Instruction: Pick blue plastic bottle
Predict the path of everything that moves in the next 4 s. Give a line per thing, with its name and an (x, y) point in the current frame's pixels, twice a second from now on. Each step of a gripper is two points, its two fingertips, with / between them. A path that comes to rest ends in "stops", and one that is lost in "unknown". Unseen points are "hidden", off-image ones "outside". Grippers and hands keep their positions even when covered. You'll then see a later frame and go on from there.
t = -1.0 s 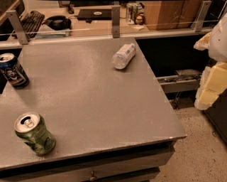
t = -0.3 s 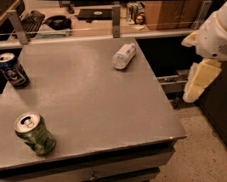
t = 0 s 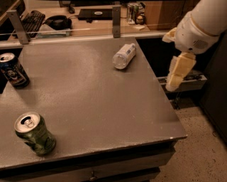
clear plastic bottle: (124, 56) (124, 56) (124, 56) (124, 56) (124, 56) (124, 56) (121, 55) (121, 52) (115, 44)
robot gripper: (164, 39)/(170, 89) (143, 33)/(151, 77) (136, 31)/(144, 73) (127, 28)/(139, 67) (121, 31)/(135, 66) (116, 37)/(134, 67) (115, 48)/(126, 64) (114, 45)/(123, 60) (107, 37)/(117, 53)

